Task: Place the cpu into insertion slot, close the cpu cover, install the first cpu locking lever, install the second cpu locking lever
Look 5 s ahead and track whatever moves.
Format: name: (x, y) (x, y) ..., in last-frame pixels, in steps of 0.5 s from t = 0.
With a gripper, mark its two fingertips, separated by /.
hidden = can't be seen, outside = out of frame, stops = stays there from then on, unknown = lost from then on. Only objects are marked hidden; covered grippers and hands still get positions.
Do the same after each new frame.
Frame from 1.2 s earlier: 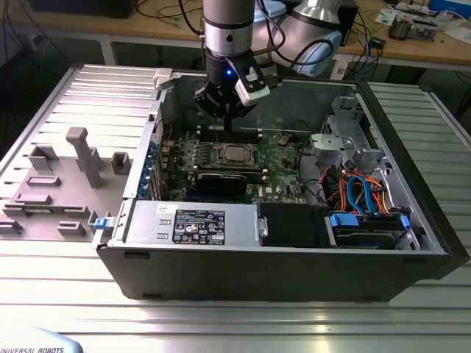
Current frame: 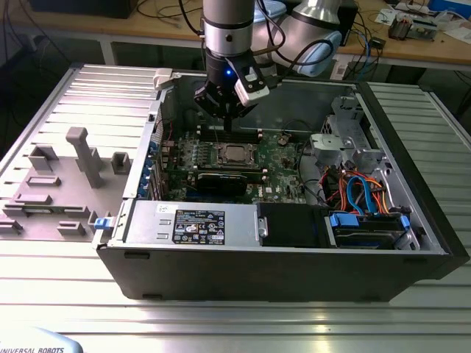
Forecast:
gripper: (227, 131)/(227, 131) (226, 131)/(226, 131) (222, 130)/(222, 130) (217, 130)/(217, 130) (210, 130)/(210, 130) (206, 130)/(205, 130) (206, 128)/(205, 128) (206, 127)/(205, 127) (206, 127)/(205, 127) (206, 126)/(206, 126) (210, 125)/(209, 125)

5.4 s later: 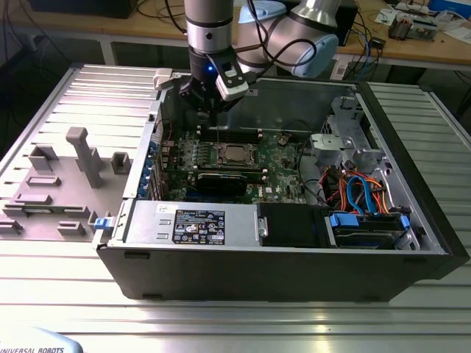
metal CPU locking lever: (218, 133) (227, 136) (233, 138) stops
gripper: (214, 125)/(214, 125) (216, 125)/(216, 125) (217, 125)/(216, 125) (217, 125)/(217, 125) (220, 126)/(220, 126) (223, 125)/(223, 125) (225, 125)/(225, 125) stops

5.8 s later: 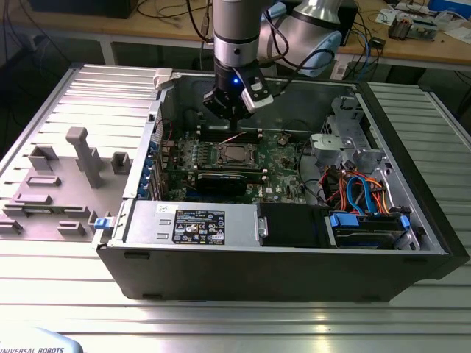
gripper: (234, 131)/(233, 131) (234, 132)/(234, 132) (235, 132)/(235, 132) (237, 132)/(237, 132) (238, 133)/(238, 133) (238, 133)/(238, 133) (239, 134)/(239, 134) (241, 135)/(241, 135) (242, 137)/(242, 137) stops

